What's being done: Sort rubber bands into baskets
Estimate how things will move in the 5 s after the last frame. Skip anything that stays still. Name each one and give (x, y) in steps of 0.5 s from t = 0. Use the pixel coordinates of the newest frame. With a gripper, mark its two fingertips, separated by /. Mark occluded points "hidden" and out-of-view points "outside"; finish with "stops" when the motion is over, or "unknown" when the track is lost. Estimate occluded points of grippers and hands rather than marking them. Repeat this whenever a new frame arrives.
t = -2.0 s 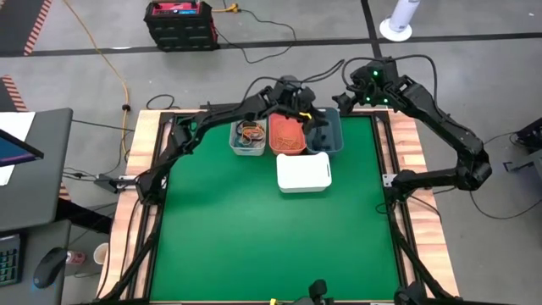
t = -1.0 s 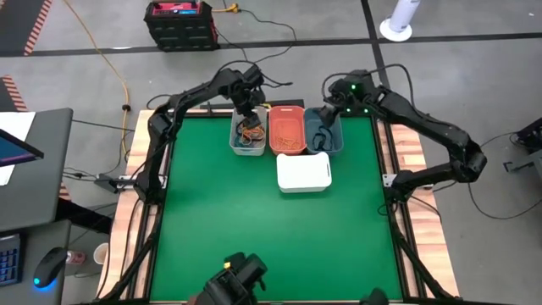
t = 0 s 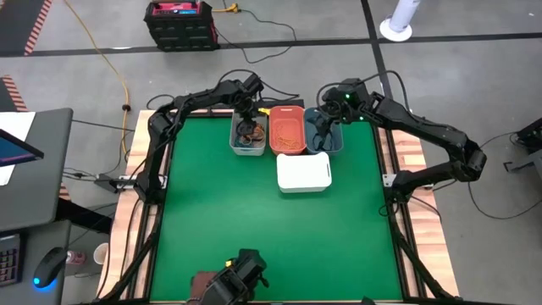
robot's left gripper: (256, 117)/(256, 126) (256, 117)/(256, 124) (241, 126)/(243, 130) (244, 136)/(247, 139) (237, 144)/(242, 150) (243, 146)/(246, 153) (245, 144)/(245, 144) (245, 142)/(246, 143) (245, 139)/(251, 146) (245, 141)/(245, 149) (245, 143)/(243, 151)
robot's right gripper: (307, 120)/(316, 110) (307, 121)/(316, 111) (307, 120)/(315, 110) (304, 117)/(313, 107) (302, 122)/(310, 113) (301, 123)/(309, 112) (305, 106)/(314, 96) (304, 108)/(313, 97) (301, 112)/(310, 101) stops

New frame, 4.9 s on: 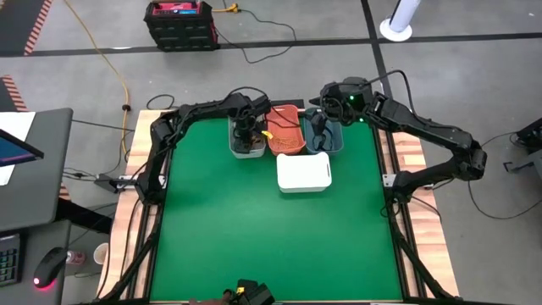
black rubber band: hidden hidden hidden (244, 136) (244, 128) (245, 120) (242, 116) (240, 122) stops
robot's left gripper: (248, 141)/(246, 148) (246, 144)/(244, 151) (247, 148)/(247, 148) (249, 133)/(249, 133) (250, 115)/(250, 115) (252, 112)/(252, 112) (252, 103)/(252, 103) (246, 122)/(246, 122) stops

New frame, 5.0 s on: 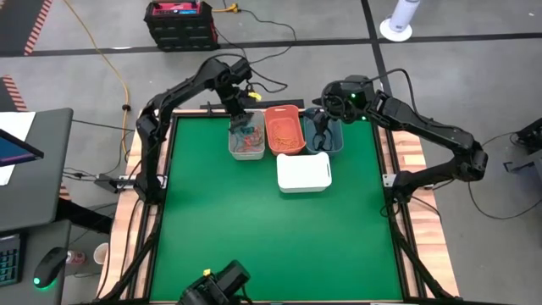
black rubber band: (240, 124) (242, 127) (242, 123) (247, 119) (247, 119) (242, 127) (241, 130) (242, 139) stops
robot's left gripper: (244, 125)/(244, 125) (249, 128)/(249, 128) (250, 122)/(251, 122) (258, 120)/(258, 120) (257, 118)/(257, 119) (246, 122)/(246, 123) (245, 124)/(246, 126) (244, 123)/(246, 126) (249, 124)/(251, 127) (255, 126)/(258, 133) (256, 133)/(257, 135)
robot's right gripper: (303, 112)/(312, 102) (297, 118)/(305, 106) (276, 133)/(282, 122) (273, 127)/(281, 117) (285, 121)/(293, 111) (279, 124)/(287, 114) (277, 124)/(285, 115) (277, 125)/(285, 115) (277, 125)/(285, 115) (287, 117)/(295, 106) (294, 118)/(303, 107)

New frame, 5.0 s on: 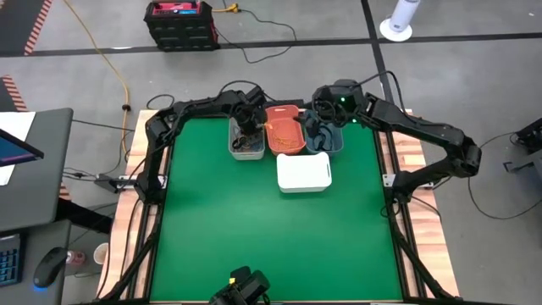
black rubber band: (241, 141) (246, 134) (257, 118) (289, 117) (312, 130) (317, 140) stops
robot's left gripper: (255, 133)/(257, 136) (261, 118)/(261, 118) (273, 101)/(273, 101) (304, 101)/(304, 101) (323, 114)/(323, 114) (320, 130)/(322, 136) (289, 114)/(293, 121) (251, 128)/(254, 133) (249, 129)/(250, 135) (247, 131)/(248, 136) (247, 134)/(248, 134)
robot's right gripper: (294, 118)/(303, 107) (296, 120)/(304, 109) (293, 115)/(302, 104) (315, 99)/(326, 90) (320, 104)/(331, 94) stops

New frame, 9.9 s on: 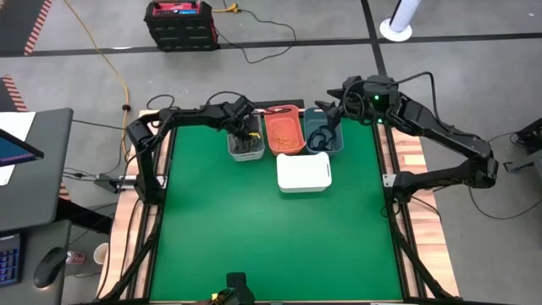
robot's left gripper: (252, 135)/(252, 136) (255, 129)/(255, 130) (256, 130)/(259, 136) (254, 136)/(254, 136) (255, 131)/(255, 131) (245, 132)/(245, 132) (246, 122)/(246, 122) (245, 119)/(245, 119) (247, 120)/(247, 120) (253, 117)/(253, 117) (254, 116)/(254, 116)
robot's right gripper: (316, 102)/(327, 92) (316, 102)/(327, 92) (316, 102)/(327, 92) (316, 102)/(327, 92) (316, 106)/(327, 96) (292, 124)/(301, 113) (268, 130)/(275, 119) (254, 130)/(261, 119) (256, 126)/(262, 115) (255, 126)/(261, 116) (258, 123)/(259, 121)

